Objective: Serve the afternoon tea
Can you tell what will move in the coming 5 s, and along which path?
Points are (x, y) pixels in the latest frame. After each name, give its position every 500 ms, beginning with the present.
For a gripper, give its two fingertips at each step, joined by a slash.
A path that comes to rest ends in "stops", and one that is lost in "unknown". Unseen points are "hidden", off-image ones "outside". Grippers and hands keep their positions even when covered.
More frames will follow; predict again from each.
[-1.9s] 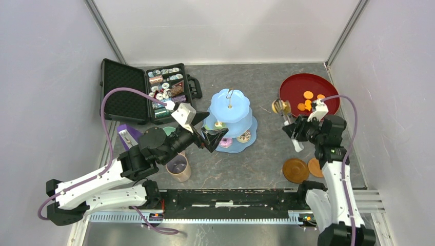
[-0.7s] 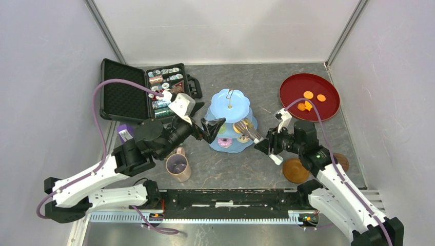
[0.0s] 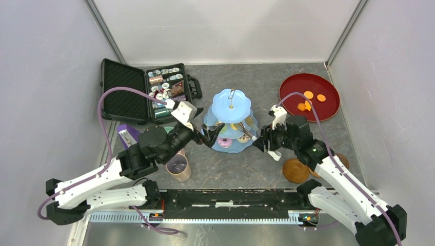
metal serving tongs: (259, 139) (276, 135) (290, 126) (303, 120) (309, 117) (309, 118) (310, 117) (309, 114) (292, 114) (269, 115) (254, 114)
orange fish-shaped pastry: (308, 105) (308, 105) hidden hidden hidden hidden hidden (308, 99) (285, 95) (254, 93) (235, 94)
robot's left gripper: (204, 108)/(224, 123) (204, 109)/(224, 123) (203, 108)/(223, 123) (206, 110)/(225, 126) (211, 115)/(229, 131) (213, 115)/(232, 131) (214, 115)/(232, 131) (213, 115)/(231, 131) (211, 114)/(230, 130) (205, 107)/(225, 123) (203, 107)/(223, 122)
robot's right gripper: (253, 143)/(262, 138) (268, 137)/(278, 133) (288, 133)/(299, 133) (300, 119)/(313, 121) (303, 117)/(315, 121) (303, 119)/(312, 122) (304, 119)/(312, 122) (307, 114)/(315, 117) (291, 114)/(299, 115) (262, 118)/(268, 116) (247, 117)/(254, 114)

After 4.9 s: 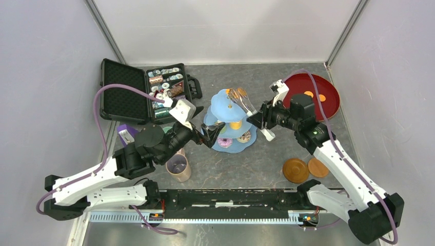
metal serving tongs: (254, 114) (254, 114) (255, 114) (270, 109) (295, 103) (309, 107) (309, 106) (309, 104) (309, 104) (307, 104) (302, 108)
robot's right gripper: (248, 118)/(254, 115) (249, 117)/(256, 114) (249, 117)/(257, 115) (255, 113)/(263, 111) (285, 102)/(293, 103) (304, 109)/(314, 112) (302, 111)/(313, 114) (302, 105)/(313, 108) (303, 106)/(313, 109) (302, 106)/(311, 108) (300, 110)/(309, 111)

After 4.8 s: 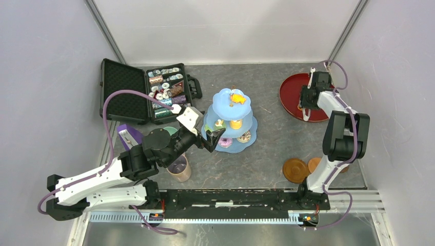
metal serving tongs: (306, 104) (299, 113) (287, 122) (271, 128) (255, 128) (238, 128) (236, 125) (236, 123) (236, 123) (236, 124) (249, 123)
round golden biscuit: hidden (292, 100) (276, 102) (254, 105) (236, 107) (218, 108) (218, 106) (220, 105) (219, 106) stops
robot's left gripper: (205, 112)/(225, 128) (201, 110)/(222, 126) (194, 108)/(216, 121) stops
robot's right gripper: (301, 106)/(310, 108) (295, 113)/(304, 114) (281, 121)/(289, 119) (267, 137)/(272, 132) (255, 139)/(260, 133) (232, 138)/(238, 131) (231, 127)/(240, 121) (232, 127)/(240, 122) (231, 128)/(240, 121) (231, 128)/(240, 122) (246, 135)/(253, 128)

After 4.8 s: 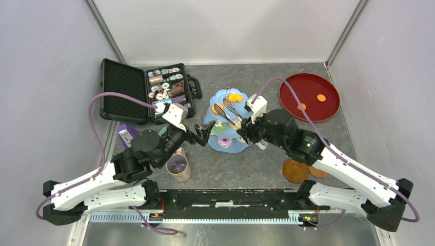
metal serving tongs: (240, 124) (263, 121) (287, 119) (302, 116) (304, 115) (305, 115) (304, 115) (304, 116) (307, 117) (309, 118) (297, 109)
small orange cookie: (302, 107) hidden hidden hidden hidden hidden hidden hidden hidden (307, 104) (291, 88)
robot's right gripper: (237, 130)/(245, 123) (266, 137)/(273, 131) (283, 124)/(293, 122) (300, 119)/(311, 121) (299, 119)/(310, 121) (298, 117)/(309, 119) (299, 117)/(308, 119) (298, 118)/(307, 120) (300, 117)/(308, 119) (304, 118)/(312, 120) (290, 111)/(297, 111)

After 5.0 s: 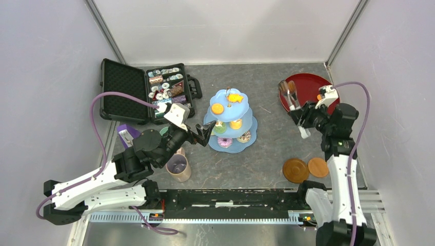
metal serving tongs: (296, 109) (265, 126) (259, 127) (253, 128) (253, 128) (254, 129) (261, 125) (285, 121) (307, 117) (316, 114) (319, 106)
small orange cookie: (290, 87) (244, 108) (239, 109) (234, 111) (234, 111) (230, 115) stops
robot's right gripper: (289, 112)/(296, 111) (261, 132)/(265, 127) (248, 139)/(252, 133) (248, 134)/(254, 128) (251, 133)/(257, 128) (250, 135)/(257, 128) (256, 129)/(263, 122) (301, 121)/(311, 122) (304, 116)/(314, 118) (310, 115)/(320, 120) (313, 105)/(324, 110)

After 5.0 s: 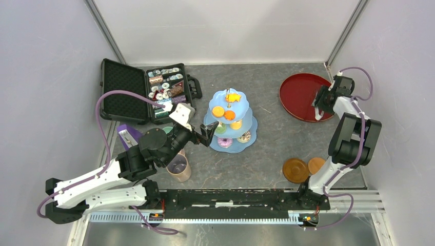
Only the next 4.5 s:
metal serving tongs: (319, 105) (319, 109) (317, 109) (316, 111) (314, 117) (294, 113) (270, 121) (263, 125) (261, 125) (259, 125)
small orange cookie: hidden hidden hidden hidden hidden (290, 91) (259, 97) (247, 102) (241, 105) (236, 109)
robot's right gripper: (313, 105)/(324, 110) (314, 109)/(324, 113) (312, 110)/(322, 112) (312, 111)/(320, 113) (309, 115)/(317, 118) (287, 115)/(295, 115) (263, 127)/(270, 123) (253, 134)/(259, 129) (254, 133)/(261, 128) (254, 130)/(262, 124)

